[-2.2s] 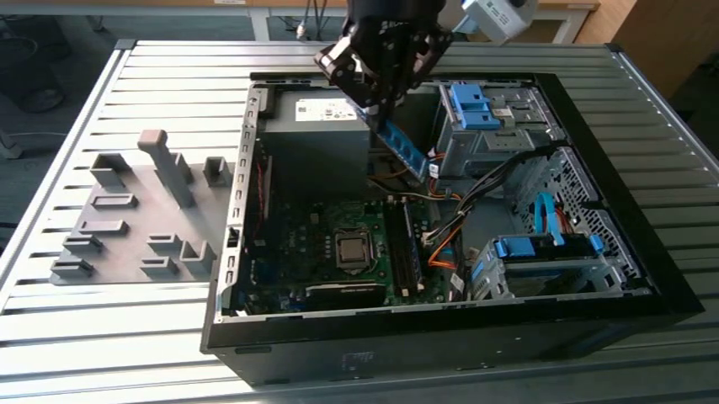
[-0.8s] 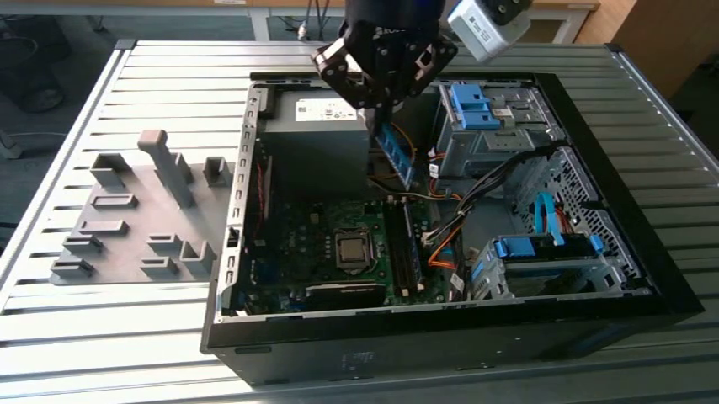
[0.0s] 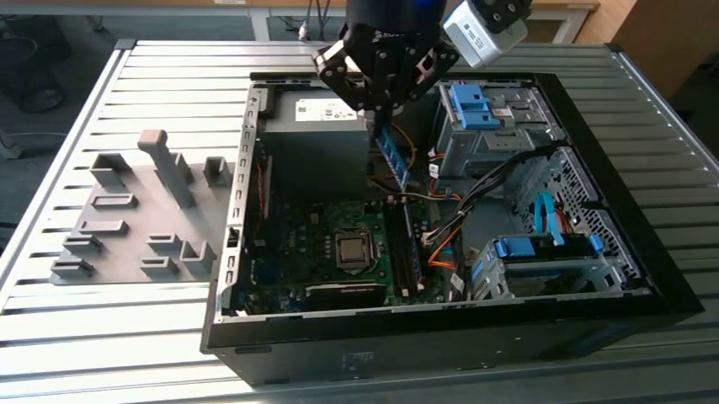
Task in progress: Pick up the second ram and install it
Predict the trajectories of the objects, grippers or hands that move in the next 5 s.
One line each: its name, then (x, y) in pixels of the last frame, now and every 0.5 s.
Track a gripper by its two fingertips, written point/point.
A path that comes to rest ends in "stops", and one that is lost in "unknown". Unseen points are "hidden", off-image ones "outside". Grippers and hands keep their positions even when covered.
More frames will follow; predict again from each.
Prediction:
blue RAM stick: (388, 149) (387, 150) (386, 150) (384, 153) (384, 157) (387, 162) (390, 168) (393, 173) (395, 178) stops
gripper: (378, 139)/(374, 140) (378, 139)/(374, 140) (378, 139)/(374, 140) (377, 142)/(374, 142) (379, 145)/(375, 145) (379, 148)/(375, 148) (383, 152)/(379, 152) (387, 158)/(384, 158) (391, 163)/(387, 163) (396, 167)/(392, 167) (397, 168)/(393, 168)

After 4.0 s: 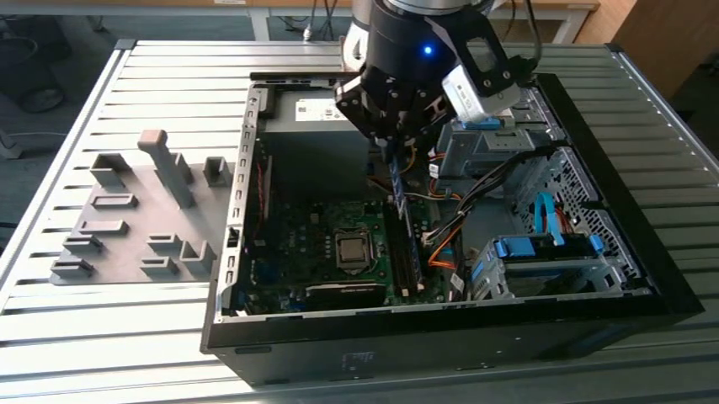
blue RAM stick: (395, 178) (397, 180) (399, 182) (401, 184) (402, 186) (403, 198) (404, 205) (405, 210) (405, 214) (406, 218) (405, 221)
gripper: (391, 163)/(387, 163) (396, 167)/(392, 167) (397, 168)/(393, 168) (397, 168)/(393, 168) (397, 169)/(394, 169) (399, 179)/(395, 179) (400, 185)/(396, 185) (399, 189)/(396, 189) (400, 192)/(396, 192) (400, 196)/(397, 196) (400, 200)/(396, 200)

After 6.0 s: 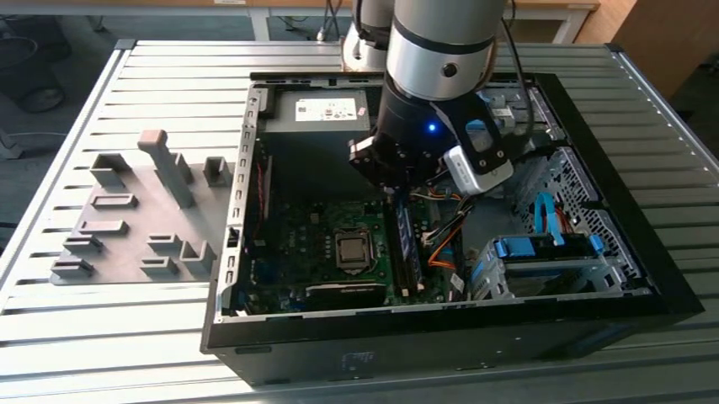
blue RAM stick: (403, 226) (402, 229) (401, 232) (401, 235) (400, 237) (401, 238) (401, 240) (402, 241) (402, 244) stops
gripper: (399, 205)/(395, 205) (398, 208)/(395, 208) (398, 211)/(394, 211) (397, 213)/(394, 214) (397, 216)/(393, 216) (397, 220)/(394, 220) (398, 221)/(395, 221) (399, 221)/(395, 221) (399, 223)/(395, 223) (401, 226)/(397, 226) (400, 229)/(397, 229)

